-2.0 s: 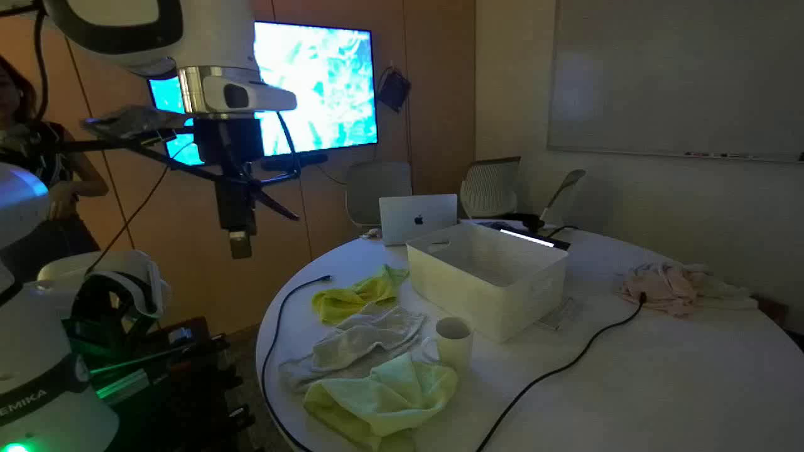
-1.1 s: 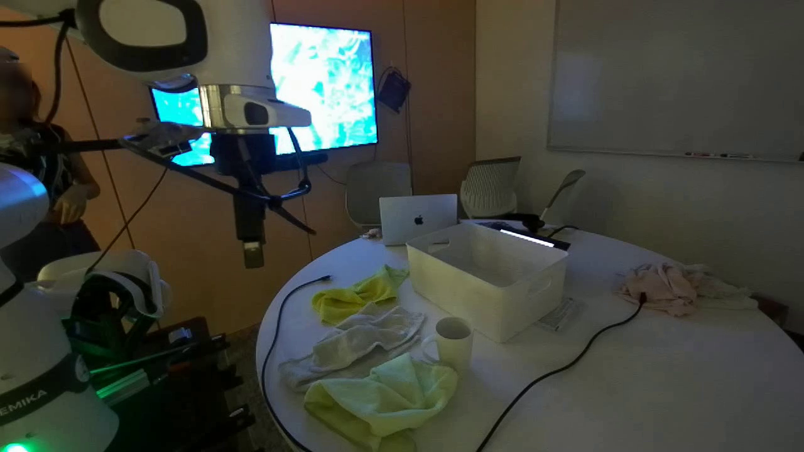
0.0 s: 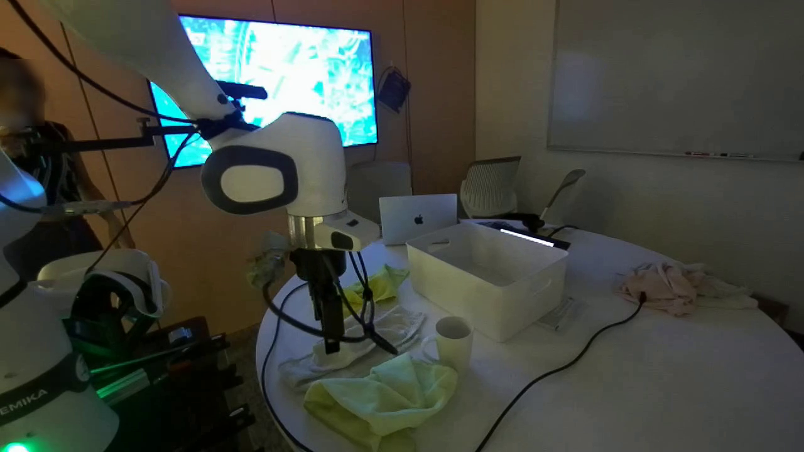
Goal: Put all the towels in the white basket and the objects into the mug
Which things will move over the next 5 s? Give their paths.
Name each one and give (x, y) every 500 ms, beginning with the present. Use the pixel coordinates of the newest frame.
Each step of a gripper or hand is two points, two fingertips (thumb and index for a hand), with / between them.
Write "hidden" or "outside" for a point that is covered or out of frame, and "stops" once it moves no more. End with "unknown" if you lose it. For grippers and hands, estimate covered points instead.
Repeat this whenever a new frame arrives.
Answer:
gripper: (334, 348)/(322, 319) (345, 372)/(332, 339) (356, 381)/(345, 347) (370, 412)/(361, 373) (382, 433)/(374, 391) (386, 437)/(378, 394) (385, 428)/(376, 387) (381, 422)/(371, 384) (380, 414)/(371, 385) (375, 396)/(372, 389) (367, 385)/(365, 382)

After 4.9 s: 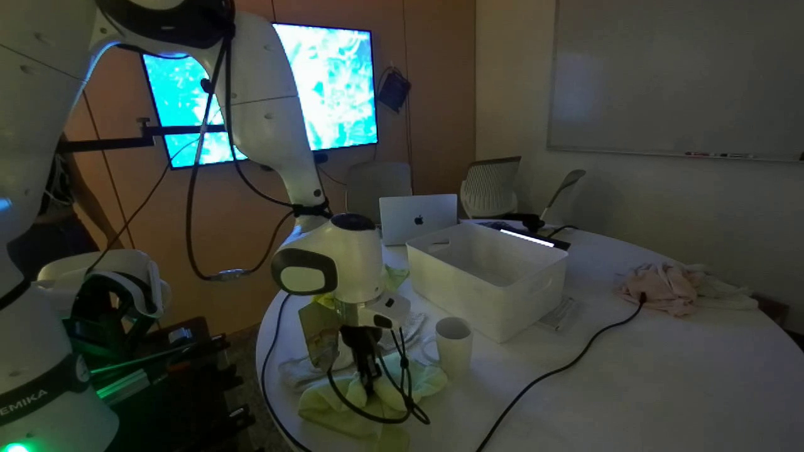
light green towel: (373, 401) (367, 391) (361, 337) (356, 286) (356, 283) (367, 331) (372, 350) stops
human hand on the left: outside outside outside (72, 46)/(88, 53) (80, 51)/(97, 56) (89, 78)/(105, 84) (98, 112)/(113, 117) (102, 129)/(117, 134) (104, 142)/(119, 149) stops
gripper: (368, 389)/(366, 386) (365, 360)/(363, 357) (362, 301)/(360, 299) (355, 251)/(353, 251) (355, 231)/(352, 231) (361, 229)/(344, 228) (355, 259)/(332, 253) (346, 298)/(326, 287) (353, 317)/(334, 302) (366, 328)/(348, 311) (374, 336)/(355, 319)

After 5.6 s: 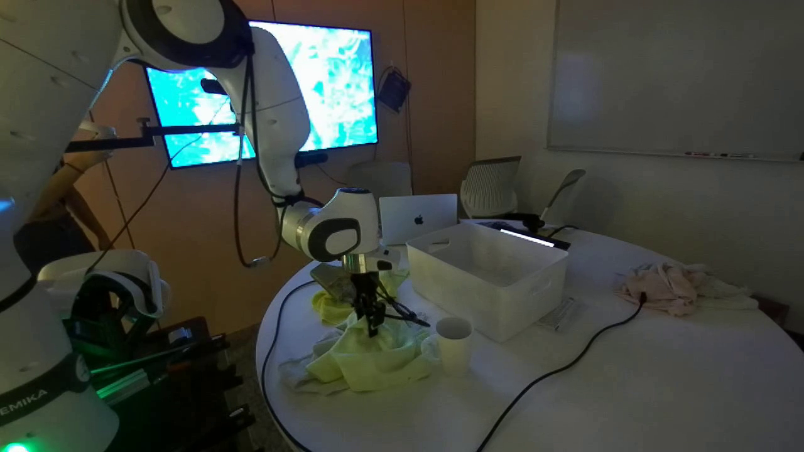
light green towel: (373, 353) (374, 347) (375, 337) (372, 289) (372, 246) (388, 218) (410, 213) (428, 221) (446, 245) (461, 271) (462, 273)
human hand on the left: (98, 132)/(113, 138) (87, 95)/(104, 101) (80, 59)/(98, 65) (101, 39)/(119, 45) (136, 37)/(153, 43) (179, 40)/(196, 46) (214, 54)/(226, 60) (234, 78)/(246, 85) (247, 100)/(256, 107) outside outside
human hand on the right: outside outside outside outside outside (168, 254)/(172, 262) (177, 251)/(181, 260) (188, 249)/(192, 256) (195, 247)/(199, 256) stops
gripper: (374, 334)/(362, 324) (369, 323)/(368, 322) (376, 290)/(375, 289) (375, 239)/(374, 239) (375, 194)/(373, 195) (393, 169)/(392, 169) (416, 168)/(415, 169) (435, 177)/(434, 177) (454, 202)/(454, 202) (465, 223)/(458, 223) (467, 235)/(448, 237)

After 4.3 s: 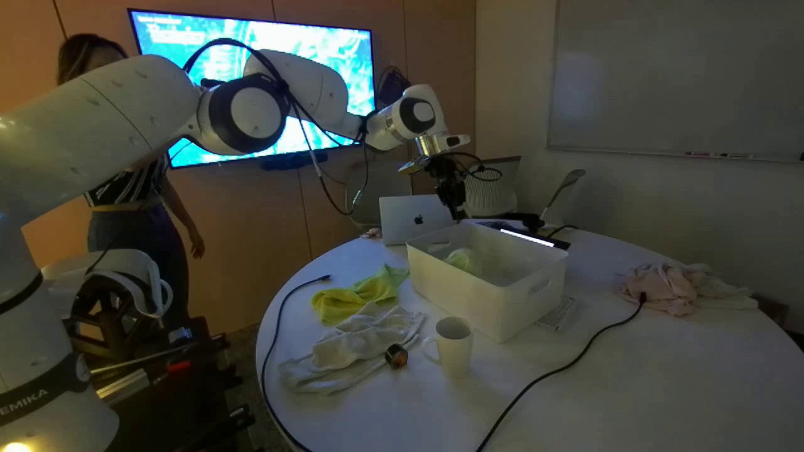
human hand on the left: outside outside outside outside (100, 148)/(113, 156) (112, 154)/(124, 161) (115, 160)/(128, 168) (112, 163)/(125, 172) (108, 165)/(122, 174) stops
gripper: (464, 219)/(458, 219) (467, 229)/(452, 231) (460, 257)/(439, 256) (442, 291)/(421, 284) (414, 317)/(396, 304) (403, 331)/(389, 316) (404, 339)/(393, 324) (407, 352)/(400, 336) (409, 359)/(403, 344) (408, 366)/(403, 352) (414, 372)/(409, 359)

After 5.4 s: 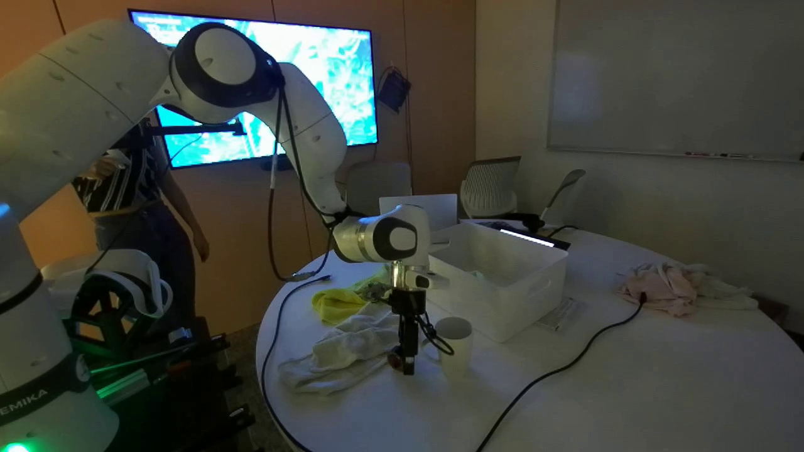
small copper and black pod: (400, 358) (392, 359) (393, 360) (396, 361) (398, 373) (404, 372) (405, 371) (409, 369) (415, 367) (411, 372) (407, 376)
human hand on the left: (103, 161)/(117, 168) (110, 163)/(123, 171) (114, 170)/(127, 179) (114, 174)/(127, 183) (112, 169)/(124, 178) (113, 166)/(127, 175) (112, 171)/(125, 180) (104, 179)/(116, 186) (97, 179)/(109, 187) stops
gripper: (410, 373)/(405, 361) (395, 365)/(390, 357) (397, 365)/(390, 360) (405, 370)/(398, 366) (404, 374)/(402, 372) (405, 371)/(405, 370) (410, 367)/(409, 367) (423, 375)/(418, 370) (422, 383)/(416, 372) (415, 387)/(411, 377) (409, 387)/(408, 385)

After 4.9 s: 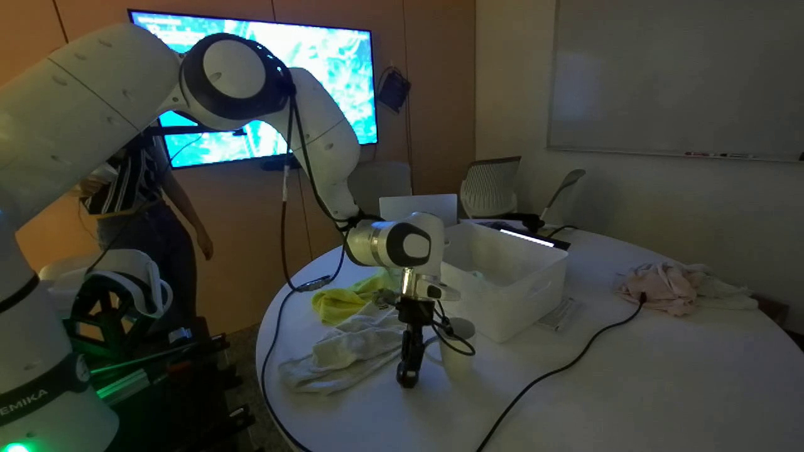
small copper and black pod: (407, 377) (409, 359) (420, 315) (435, 310) (451, 308) (463, 320) (469, 318) (470, 312) (469, 311) (467, 313) hidden
human hand on the left: (93, 176)/(104, 183) outside (94, 114)/(107, 122) (110, 135)/(122, 143) (122, 154)/(135, 162) (112, 154)/(125, 162) outside outside outside outside outside
gripper: (410, 388)/(408, 384) (407, 380)/(406, 378) (422, 327)/(421, 325) (435, 304)/(434, 303) (454, 320)/(453, 319) (468, 335)/(467, 333) (473, 332)/(472, 330) (474, 324)/(474, 323) (473, 322)/(472, 321) (472, 322)/(468, 314) (468, 315)/(460, 302)

